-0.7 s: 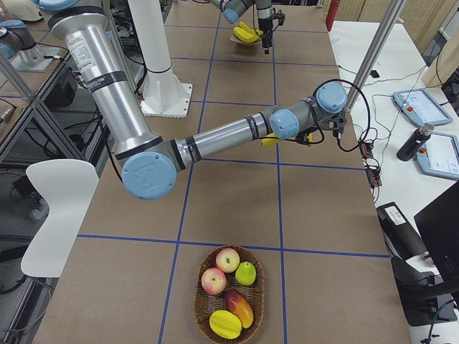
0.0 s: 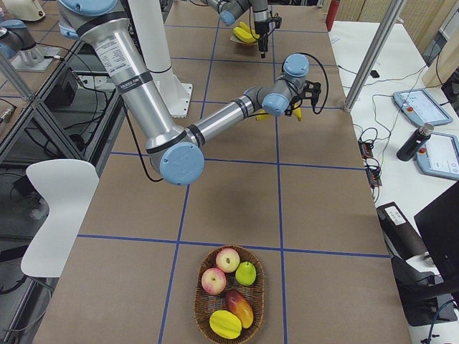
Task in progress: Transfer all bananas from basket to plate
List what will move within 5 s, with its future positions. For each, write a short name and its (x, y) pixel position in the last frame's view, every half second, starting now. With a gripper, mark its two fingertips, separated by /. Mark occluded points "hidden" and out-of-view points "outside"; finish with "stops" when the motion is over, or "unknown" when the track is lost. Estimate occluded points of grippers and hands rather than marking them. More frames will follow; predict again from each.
yellow banana: (280, 112) (273, 98) (266, 84) (263, 77) (262, 71) (264, 64) (266, 58) (268, 44) (267, 28) (259, 26) (255, 26)
robot's left gripper: (266, 53)/(264, 59) (259, 60)/(256, 62) (257, 64)/(252, 64) (259, 68)/(254, 68) (260, 69)/(256, 69) (260, 71)/(258, 71) (261, 68)/(259, 69) (267, 48)/(264, 49) (263, 27)/(258, 27) (257, 25)/(251, 25) (257, 25)/(251, 26)
robot's right gripper: (290, 105)/(288, 114) (283, 88)/(280, 97) (276, 76)/(271, 83) (272, 69)/(267, 77) (271, 67)/(266, 75) (270, 64)/(265, 73) (274, 61)/(264, 78) (277, 76)/(269, 94) (276, 92)/(269, 110) (277, 95)/(270, 113) (278, 97)/(271, 115)

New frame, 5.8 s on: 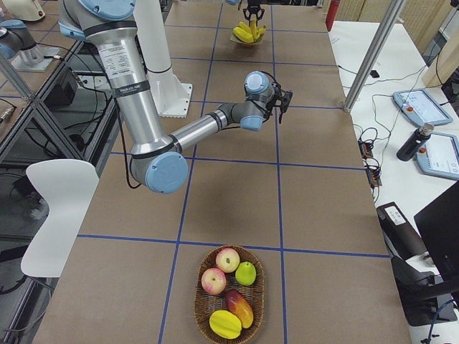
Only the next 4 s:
robot's left gripper: (256, 28)/(250, 28) (256, 29)/(250, 29) (259, 27)/(246, 27) (261, 25)/(249, 26) (268, 21)/(259, 24) (279, 16)/(273, 22) (278, 12)/(273, 19) (275, 7)/(271, 14) (272, 6)/(271, 13)
robot's right gripper: (278, 96)/(271, 114) (278, 95)/(271, 113) (278, 94)/(271, 112) (281, 95)/(274, 114) (282, 120)/(279, 140) (285, 154)/(287, 175) (288, 174)/(294, 195) (287, 175)/(294, 196) (285, 177)/(291, 199)

